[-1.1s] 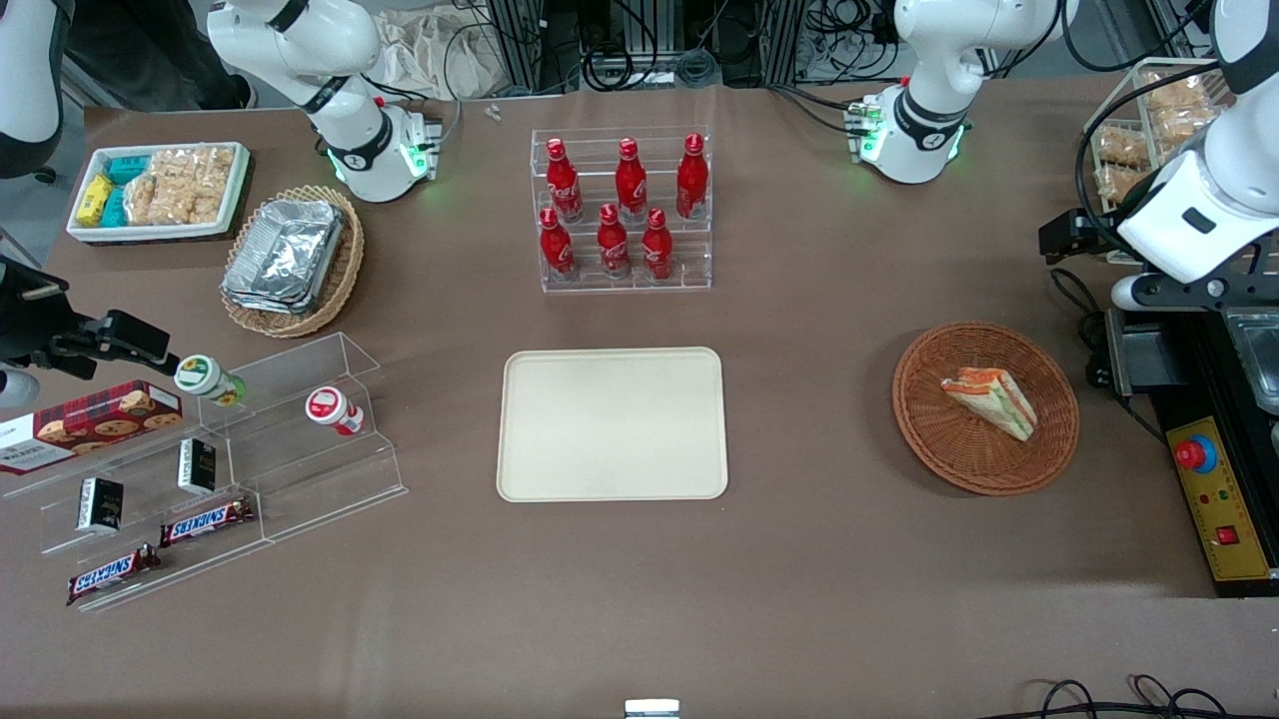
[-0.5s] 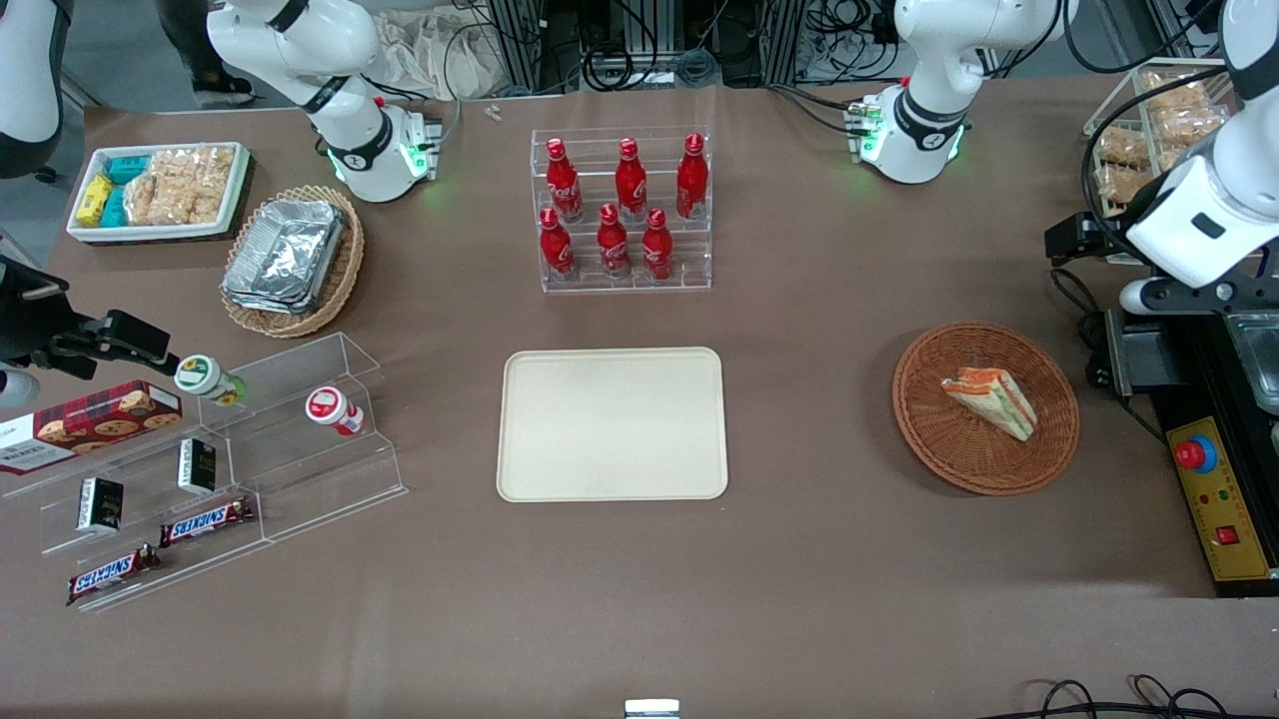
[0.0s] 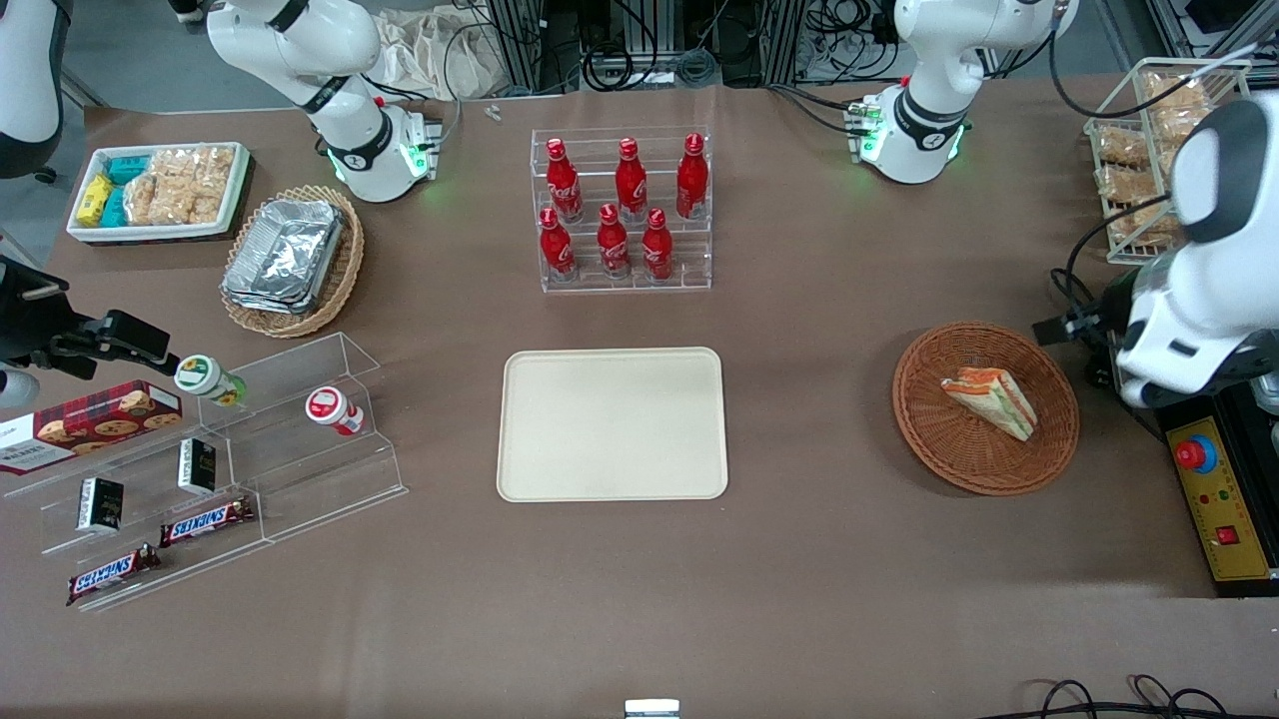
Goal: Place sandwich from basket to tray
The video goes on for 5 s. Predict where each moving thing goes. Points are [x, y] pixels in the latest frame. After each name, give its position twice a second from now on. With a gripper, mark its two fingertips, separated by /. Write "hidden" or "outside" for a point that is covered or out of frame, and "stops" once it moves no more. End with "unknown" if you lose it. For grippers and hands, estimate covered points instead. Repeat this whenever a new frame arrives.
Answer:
wrapped triangular sandwich: [993, 401] [993, 401] [993, 401] [993, 401] [967, 354] [803, 344] [747, 373] [693, 402] stops
gripper: [1043, 333]/[1113, 309] [1002, 391]/[1047, 353] [980, 406]/[1018, 367] [987, 399]/[1003, 383] [967, 340]/[978, 333] [793, 319]/[805, 316] [704, 346]/[715, 345] [689, 383]/[698, 384] [671, 395]/[714, 394] [741, 393]/[804, 382] [842, 339]/[916, 330]

